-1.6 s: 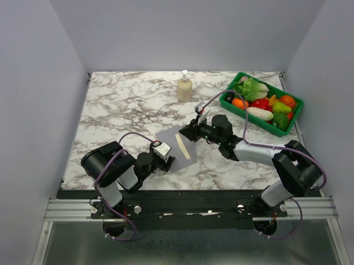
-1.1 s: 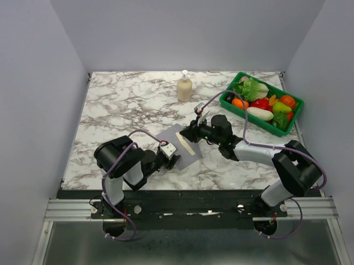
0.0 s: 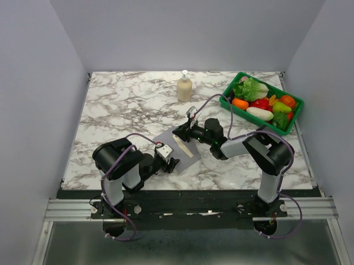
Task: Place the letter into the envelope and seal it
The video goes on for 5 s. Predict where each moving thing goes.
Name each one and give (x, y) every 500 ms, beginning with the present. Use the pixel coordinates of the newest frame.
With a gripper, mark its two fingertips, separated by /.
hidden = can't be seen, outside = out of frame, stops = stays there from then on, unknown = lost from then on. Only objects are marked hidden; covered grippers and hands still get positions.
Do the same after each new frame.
green and white glue stick: (177, 130) (175, 135) (175, 138) (177, 138) (179, 139) (180, 139) (180, 141) (182, 142) (180, 145) (182, 143) (184, 143)
robot's left gripper: (170, 152)/(179, 160) (171, 152)/(179, 160) (171, 153)/(179, 161) (176, 156)/(183, 165) stops
robot's right gripper: (172, 131)/(174, 129) (170, 137)/(172, 134) (172, 141)/(173, 138) (173, 140)/(175, 138) (176, 141)/(178, 138) (176, 141)/(178, 139) (176, 143)/(178, 140) (179, 144)/(181, 142) (176, 147)/(178, 145) (179, 144)/(182, 142) (181, 144)/(183, 142)

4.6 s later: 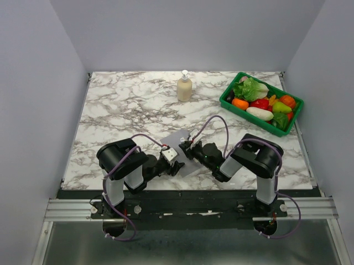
green and white glue stick: (183, 143) (184, 143) (185, 143) (186, 144) (183, 147) (186, 145) (185, 147) (186, 148) (186, 150) (184, 147) (187, 137)
robot's right gripper: (180, 144)/(182, 142) (181, 145)/(183, 143) (179, 147)/(182, 145) (183, 145)/(185, 143) (179, 148)/(182, 146) (183, 145)/(186, 144) (181, 149)/(183, 147) (183, 150)/(186, 148) (182, 152)/(184, 150) (183, 152)/(185, 150) (184, 127)/(187, 126)

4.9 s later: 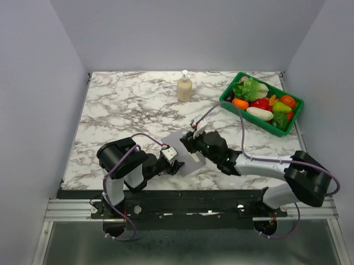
green and white glue stick: (185, 137) (196, 138) (208, 140) (204, 141) (197, 150) (194, 158) (194, 158) (193, 158) (193, 158) (192, 157) (190, 156)
robot's left gripper: (177, 154)/(183, 163) (176, 154)/(183, 163) (176, 155)/(183, 163) (177, 155)/(183, 163) (177, 155)/(183, 163) (178, 154)/(184, 163) (180, 139)/(185, 144) (184, 146)/(184, 146) (186, 149)/(186, 149) (184, 149)/(184, 149) (182, 147)/(182, 147)
robot's right gripper: (181, 137)/(184, 135) (211, 135)/(215, 135) (208, 142)/(211, 141) (203, 145)/(205, 144) (193, 149)/(195, 147) (191, 159)/(193, 158) (190, 159)/(193, 158) (190, 159)/(192, 158) (190, 159)/(192, 158) (190, 158)/(192, 157) (185, 156)/(187, 156)

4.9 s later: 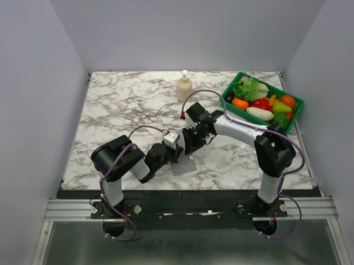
green and white glue stick: (190, 154) (186, 162) (187, 162) (188, 162) (189, 162) (189, 162) (190, 162) (190, 162) (191, 162) (192, 159) (194, 156)
robot's left gripper: (182, 148)/(182, 148) (182, 147)/(182, 147) (180, 149)/(180, 149) (180, 152)/(180, 152) (182, 155)/(182, 155) (177, 149)/(177, 149) (181, 154)/(181, 154) (180, 155)/(180, 155) (179, 154)/(179, 154) (169, 142)/(169, 142) (154, 132)/(171, 137)
robot's right gripper: (186, 154)/(189, 153) (183, 163)/(186, 162) (184, 162)/(187, 162) (187, 162)/(190, 161) (187, 161)/(190, 161) (187, 161)/(190, 161) (187, 161)/(190, 161) (188, 161)/(191, 161) (188, 161)/(191, 161) (190, 160)/(193, 159) (188, 148)/(190, 147)

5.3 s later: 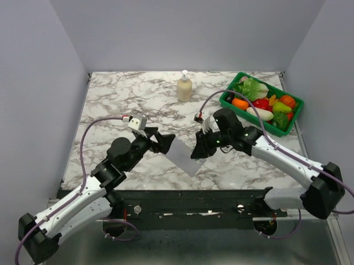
green and white glue stick: (196, 158) (195, 156) (195, 156) (196, 157) (196, 156) (194, 142) (197, 137) (201, 135) (201, 148) (201, 150) (201, 151)
robot's left gripper: (159, 128)/(174, 134) (182, 132)/(185, 139) (193, 140)/(193, 147) (197, 144)/(197, 149) (199, 148)/(199, 149) (196, 132)/(196, 132) (190, 114)/(199, 116) (181, 120)/(191, 131) (198, 138)/(202, 150) (204, 143)/(206, 149) (204, 143)/(205, 146)
robot's right gripper: (191, 156)/(193, 155) (192, 159)/(191, 156) (193, 160)/(192, 157) (193, 160)/(192, 157) (193, 160)/(192, 157) (191, 141)/(192, 139) (192, 122)/(195, 120) (196, 137)/(197, 134) (197, 153)/(197, 149) stops

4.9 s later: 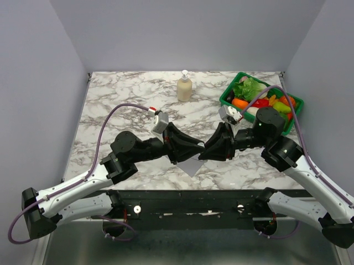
green and white glue stick: (202, 152) (195, 121) (198, 120) (201, 141) (201, 141) (199, 132) (194, 109) (195, 118) (196, 136) stops
robot's left gripper: (204, 143)/(205, 147) (192, 109)/(196, 110) (174, 104)/(188, 114) (195, 122)/(200, 135) (201, 128)/(204, 138) (202, 130)/(202, 130) (179, 84)/(196, 85) (169, 92)/(186, 99) (185, 105)/(191, 116) (193, 116)/(196, 125) (196, 121)/(197, 127)
robot's right gripper: (199, 155)/(198, 152) (190, 118)/(192, 116) (193, 122)/(194, 119) (196, 144)/(195, 140) (196, 146)/(196, 142) (195, 140)/(195, 136) (187, 96)/(189, 94) (191, 122)/(192, 118) (193, 140)/(193, 137) stops

